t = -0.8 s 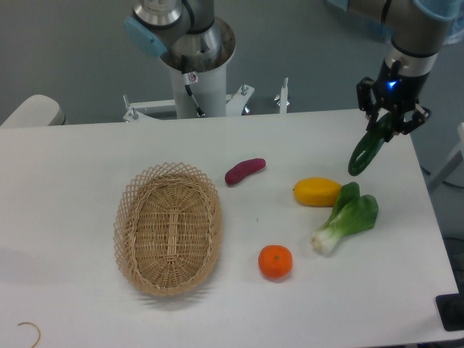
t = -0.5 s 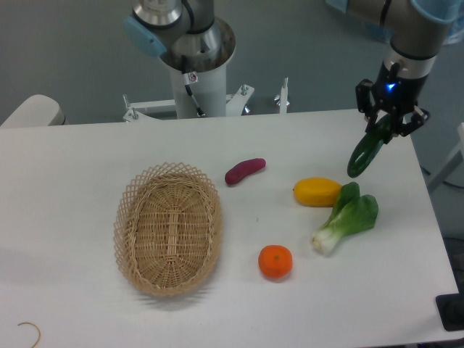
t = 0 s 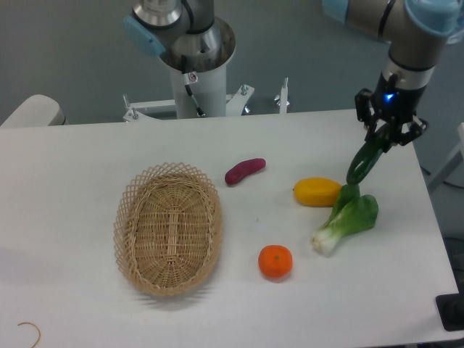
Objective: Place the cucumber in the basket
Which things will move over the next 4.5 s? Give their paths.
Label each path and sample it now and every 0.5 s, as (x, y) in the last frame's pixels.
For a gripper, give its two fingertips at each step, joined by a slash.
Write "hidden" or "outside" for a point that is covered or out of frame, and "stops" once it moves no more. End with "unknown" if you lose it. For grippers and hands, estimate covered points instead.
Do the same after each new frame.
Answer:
dark green cucumber: (367, 154) (304, 171) (241, 187) (179, 189) (164, 212) (165, 224) (164, 226) (158, 222) stops
gripper: (370, 144)/(370, 144) (342, 178)/(342, 178) (244, 172)/(244, 172) (179, 172)/(179, 172) (170, 202)/(170, 202) (170, 211)/(170, 211) (194, 221)/(160, 205) (266, 218)/(229, 203) (340, 185)/(303, 167) (349, 172)/(316, 150)

